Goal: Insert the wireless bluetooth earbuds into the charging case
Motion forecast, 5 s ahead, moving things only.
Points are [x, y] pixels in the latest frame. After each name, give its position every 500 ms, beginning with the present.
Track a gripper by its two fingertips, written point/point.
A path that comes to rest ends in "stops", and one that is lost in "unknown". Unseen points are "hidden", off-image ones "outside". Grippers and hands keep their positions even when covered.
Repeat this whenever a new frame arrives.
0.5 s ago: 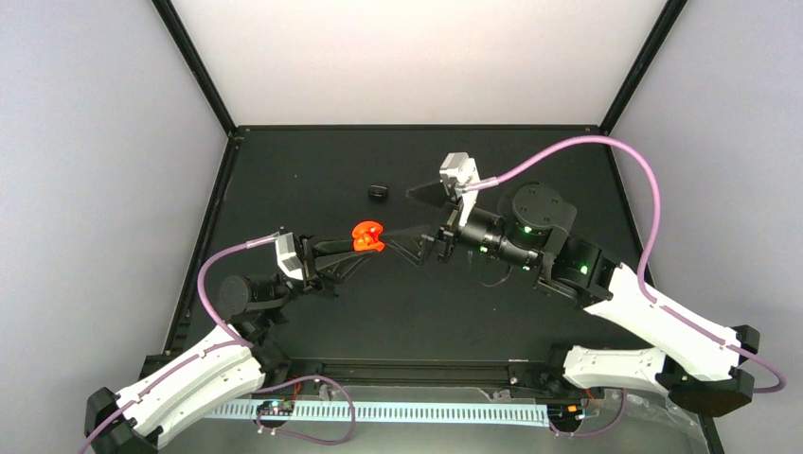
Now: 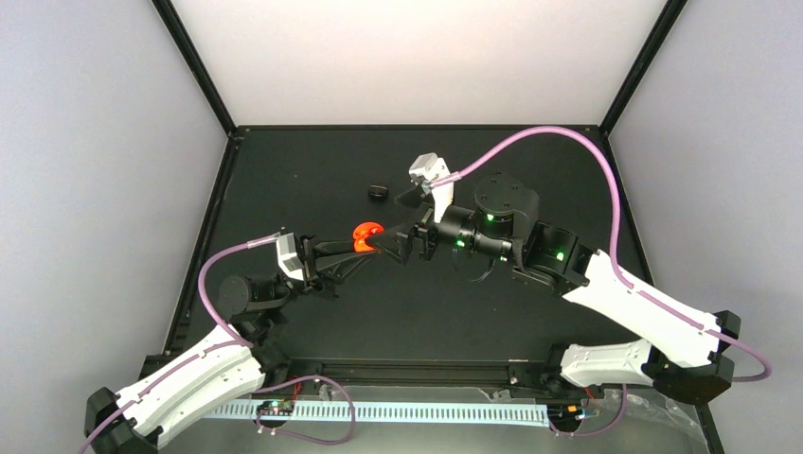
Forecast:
orange charging case: [368, 237] [368, 238] [368, 238] [367, 240] [366, 245] [366, 247] [366, 249] stops
orange earbud: [369, 238] [369, 239] [369, 239] [369, 241] [369, 245] [370, 247] [370, 249] [371, 252] [371, 253] stops
left gripper: [365, 243]/[374, 252] [365, 244]/[374, 253] [365, 244]/[374, 253] [364, 246]/[373, 256] [364, 249]/[373, 260] [364, 251]/[373, 262] [364, 253]/[373, 265] stops

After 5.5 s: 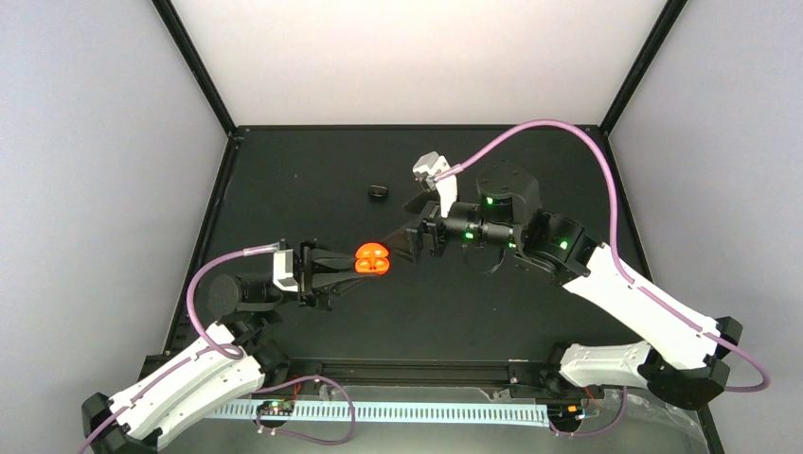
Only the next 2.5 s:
orange charging case: [371, 260] [381, 255] [390, 249] [400, 242] [403, 235] [401, 235]
left gripper: [368, 261]/[374, 275] [378, 254]/[381, 269] [389, 244]/[390, 260] [401, 233]/[398, 251] [408, 223]/[413, 238] [372, 199]/[377, 220]
right gripper: [380, 240]/[381, 243] [402, 243]/[406, 252] [425, 247]/[431, 261] [447, 250]/[455, 270] [447, 251]/[456, 271] [469, 229]/[473, 252]

